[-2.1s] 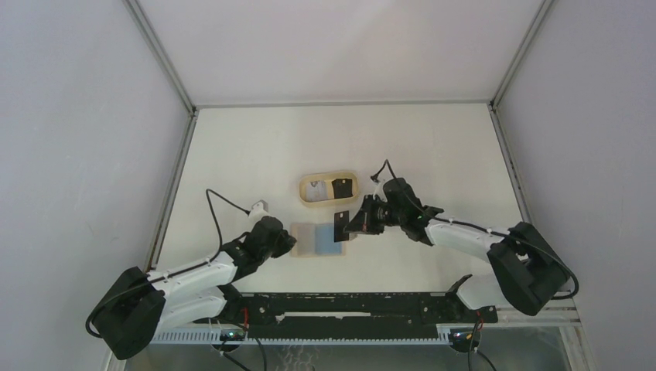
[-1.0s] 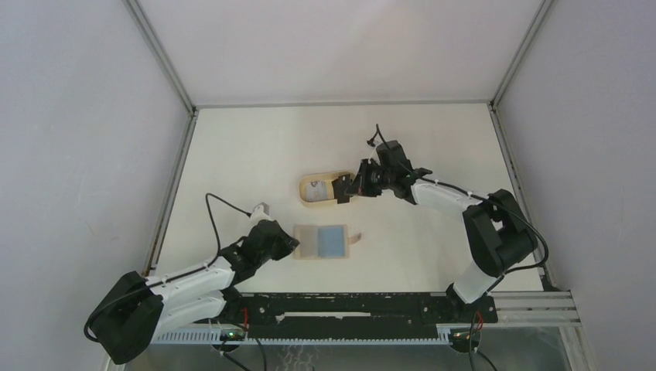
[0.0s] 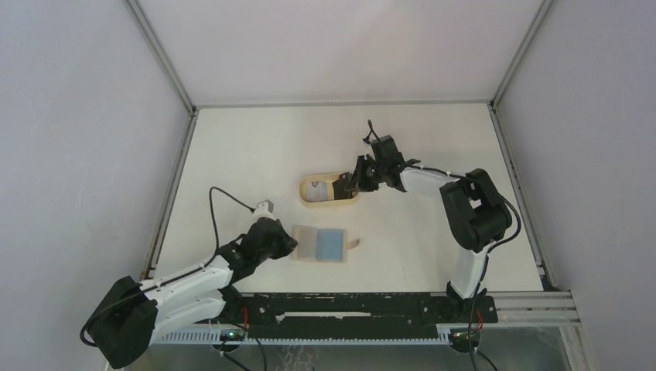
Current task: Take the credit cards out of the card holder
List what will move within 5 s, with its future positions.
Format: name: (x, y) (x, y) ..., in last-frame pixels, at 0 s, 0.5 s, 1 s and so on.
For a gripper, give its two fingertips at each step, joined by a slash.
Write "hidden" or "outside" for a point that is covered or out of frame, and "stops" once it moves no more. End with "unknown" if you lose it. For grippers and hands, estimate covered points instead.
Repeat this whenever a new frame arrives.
beige card holder: (321, 245) (323, 240) (323, 232) (322, 226) stops
robot's left gripper: (296, 242)/(296, 242) (321, 241)/(321, 241) (323, 236)/(323, 236) (301, 217)/(301, 217) (300, 216)/(300, 216) (300, 217)/(300, 217) (300, 218)/(300, 218) (300, 219)/(300, 219) (299, 219)/(299, 219) (297, 221)/(297, 221) (295, 222)/(295, 222)
robot's right gripper: (347, 188)/(347, 188) (349, 179)/(359, 181) (355, 197)/(366, 197) (356, 214)/(367, 215) (350, 226)/(356, 226) (349, 219)/(351, 219) (351, 214)/(356, 215) (349, 214)/(371, 215) (353, 197)/(372, 200) (353, 213)/(366, 214) (351, 214)/(358, 214)

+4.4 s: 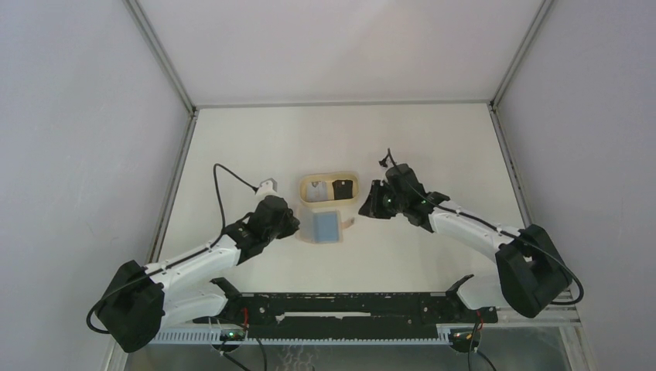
beige card holder: (321, 225) (319, 228) (318, 228) (318, 228) (318, 228) (325, 226) (333, 225) stops
robot's left gripper: (297, 221)/(297, 221) (294, 222)/(294, 222) (294, 222)/(294, 222) (293, 223)/(293, 223) (293, 223)/(293, 223) (302, 217)/(302, 217) (320, 217)/(330, 214) (331, 219)/(346, 213) (332, 220)/(341, 214) (330, 221)/(330, 221) (330, 222)/(330, 222)
robot's right gripper: (360, 212)/(362, 212) (351, 212)/(358, 212) (351, 219)/(355, 219) (351, 222)/(353, 222) (352, 222)/(352, 222) (352, 221)/(352, 221) (350, 220)/(350, 220) (351, 218)/(351, 218) (352, 215)/(352, 215) (344, 219)/(344, 219) (337, 219)/(337, 219)

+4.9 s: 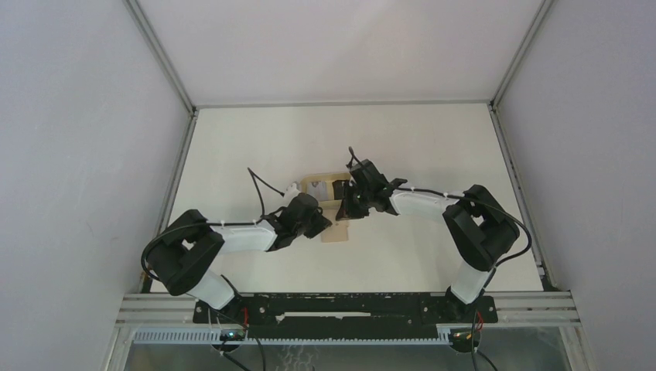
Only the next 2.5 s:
robot's left gripper: (330, 222)/(330, 222) (330, 222)/(330, 222) (330, 222)/(330, 222) (329, 222)/(329, 222) (315, 217)/(328, 210) (286, 193)/(310, 184)
robot's right gripper: (337, 218)/(337, 218) (337, 222)/(337, 222) (334, 223)/(334, 223) (334, 222)/(335, 222) (340, 193)/(354, 194) (354, 183)/(374, 183)

